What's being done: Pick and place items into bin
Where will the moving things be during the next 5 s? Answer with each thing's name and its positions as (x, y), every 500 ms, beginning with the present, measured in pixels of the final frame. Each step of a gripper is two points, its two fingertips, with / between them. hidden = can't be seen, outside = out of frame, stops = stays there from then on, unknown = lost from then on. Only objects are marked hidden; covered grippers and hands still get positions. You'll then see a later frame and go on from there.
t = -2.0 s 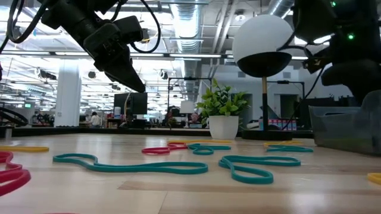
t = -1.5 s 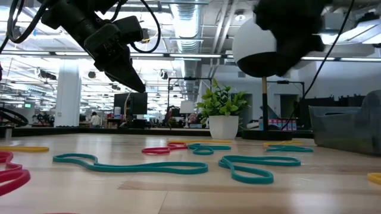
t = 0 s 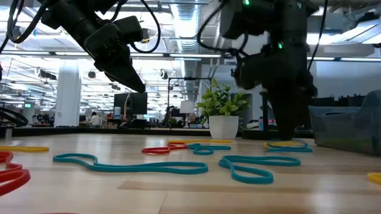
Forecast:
teal rubber band: (289, 147) (301, 113) (318, 92) (340, 111) (344, 124) (349, 137) stops
teal rubber band: (208, 148) (208, 148) (208, 148) (208, 148) (208, 148) (208, 148) (208, 148) (208, 148) (200, 140) (190, 131) (180, 121)
robot's left gripper: (144, 91)/(144, 90) (144, 91)/(144, 90) (142, 93)/(142, 92) (143, 93)/(142, 92) (142, 93)/(142, 92) (143, 92)/(143, 91) (163, 70)/(162, 66) (194, 124)/(193, 122) (199, 150)/(198, 152) (195, 154)/(195, 154) (184, 111)/(184, 111)
robot's right gripper: (285, 138)/(285, 138) (290, 68)/(290, 68) (327, 61)/(327, 61) outside outside (370, 94)/(377, 94) (287, 75)/(292, 76) (266, 73)/(270, 74) (261, 72)/(265, 73) (215, 74)/(217, 77) (204, 92)/(206, 95)

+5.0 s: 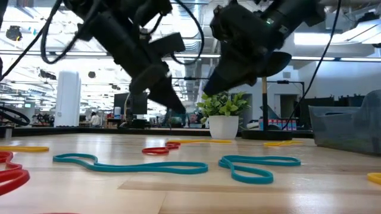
teal rubber band: (180, 121) (180, 119) (181, 120) (194, 133) (240, 137) (306, 128) (358, 126) (357, 136) stops
robot's left gripper: (184, 111)/(184, 111) (188, 106)/(188, 106) (188, 106)/(188, 106) (179, 113)/(180, 114) (177, 113)/(178, 117) (168, 120)/(168, 124) (166, 121)/(166, 125) (166, 122)/(166, 126) (174, 123)/(174, 125) (178, 137)/(179, 138) (177, 139)/(179, 140)
robot's right gripper: (204, 92)/(206, 95) (190, 113)/(194, 115) (187, 116)/(188, 117) (198, 124)/(198, 124) (256, 103)/(256, 103) (352, 73)/(352, 73) outside (324, 65)/(328, 64) (267, 83)/(270, 84) (261, 134)/(265, 134) (268, 152)/(270, 151)

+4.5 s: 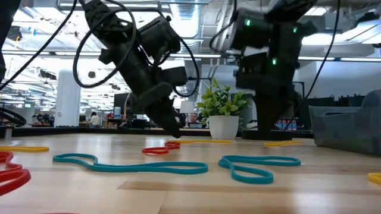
yellow rubber band: (283, 143) (283, 143) (270, 122) (327, 91) (364, 122) (364, 135) (364, 140) stops
yellow rubber band: (200, 141) (200, 141) (200, 141) (200, 141) (200, 141) (200, 141) (200, 141) (199, 136) (193, 124) (187, 114) (187, 113)
robot's left gripper: (178, 137)/(179, 138) (177, 139)/(179, 140) (182, 136)/(183, 137) (180, 137)/(181, 138) (181, 136)/(183, 137) (181, 135)/(183, 136) (184, 146)/(186, 148) (184, 145)/(184, 145) (188, 77)/(188, 77) (188, 76)/(188, 76) (185, 78)/(185, 78)
robot's right gripper: (261, 134)/(265, 134) (268, 152)/(270, 151) (259, 101)/(259, 101) (334, 59)/(334, 59) outside (301, 54)/(305, 55) (251, 50)/(256, 51) (250, 54)/(253, 55) (204, 79)/(205, 78) (188, 67)/(190, 67) (194, 78)/(195, 78)

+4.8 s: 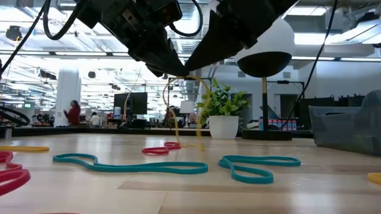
teal rubber band: (349, 137) (349, 137) (349, 137) (349, 137) (349, 137) (354, 135) (360, 133) (364, 131) (365, 133) stops
teal rubber band: (357, 137) (357, 137) (357, 137) (357, 137) (357, 137) (361, 135) (365, 132) (369, 130) (370, 132) stops
yellow rubber band: (364, 140) (364, 140) (364, 140) (364, 140) (364, 140) (364, 137) (364, 132) (364, 129) (367, 130) (370, 131) (371, 133)
yellow rubber band: (187, 113) (186, 113) (186, 112) (207, 119) (228, 126) (270, 130) (317, 133) (351, 134) (338, 128) (331, 124) (351, 123)
translucent grey plastic bin: (350, 126) (350, 126) (350, 126) (350, 126) (350, 126) (350, 121) (350, 114) (350, 110) (352, 112) (354, 114) (354, 115)
robot's left gripper: (188, 76)/(188, 76) (187, 76)/(187, 76) (189, 73)/(189, 73) (185, 87)/(185, 87) (180, 92)/(181, 91) (172, 98)/(172, 99) (170, 100)/(170, 101) (171, 100)/(171, 100) (170, 100)/(170, 101) stops
robot's right gripper: (188, 70)/(189, 70) (194, 81)/(195, 81) (192, 85)/(193, 85) (196, 89)/(196, 89) (212, 98)/(212, 98) (316, 87)/(316, 87) outside outside (355, 128)/(355, 128) (321, 89)/(321, 89) (361, 82)/(361, 82)

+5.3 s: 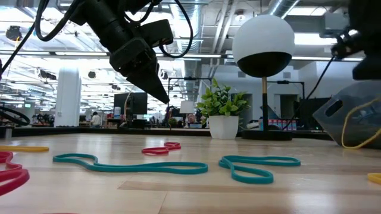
teal rubber band: (366, 136) (362, 138) (353, 139) (346, 139) stops
teal rubber band: (370, 134) (368, 137) (360, 138) (354, 139) stops
yellow rubber band: (371, 134) (371, 136) (368, 140) (365, 142) stops
yellow rubber band: (364, 123) (368, 123) (359, 114) (353, 130) (354, 137) stops
yellow rubber band: (23, 149) (23, 149) (23, 149) (23, 149) (23, 149) (23, 149) (23, 149) (23, 149) (23, 149) (38, 140) (74, 119)
translucent grey plastic bin: (354, 115) (354, 115) (349, 125) (346, 127) stops
robot's left gripper: (168, 102)/(168, 103) (168, 102)/(168, 103) (168, 102)/(168, 103) (168, 102)/(167, 103) (135, 119)/(132, 119) (63, 133)/(51, 132) (36, 148)/(23, 151) (32, 156)/(20, 159) (29, 156)/(21, 158) (56, 109)/(56, 109) (109, 62)/(109, 62)
robot's right gripper: outside outside outside (326, 123)/(331, 123) (350, 112)/(355, 110) (270, 52)/(274, 57) (217, 60)/(221, 64) (206, 79)/(211, 82) (148, 58)/(151, 63) (127, 63)/(131, 67) (85, 61)/(89, 66)

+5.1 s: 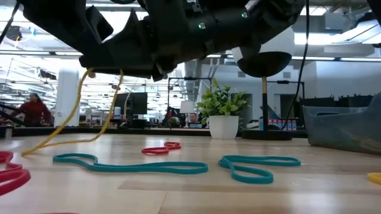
yellow rubber band: (79, 117) (75, 120) (75, 123) (120, 130) (206, 100) (290, 83) (347, 118) (363, 126) (366, 134) (364, 139) (364, 139)
robot's left gripper: (108, 63)/(108, 63) (99, 76)/(99, 76) (99, 76)/(99, 76) (92, 97)/(89, 96) (91, 98)/(87, 98) (90, 99)/(86, 99) (91, 98)/(88, 98) (91, 98)/(88, 98) (91, 98)/(88, 98) (92, 98)/(89, 98) (58, 101)/(47, 99)
robot's right gripper: (85, 62)/(90, 67) (95, 85)/(98, 87) (99, 90)/(100, 90) (130, 103)/(130, 103) (192, 50)/(193, 50) (305, 54)/(305, 54) (373, 82)/(373, 81) outside outside (357, 95)/(358, 94) (236, 42)/(235, 45)

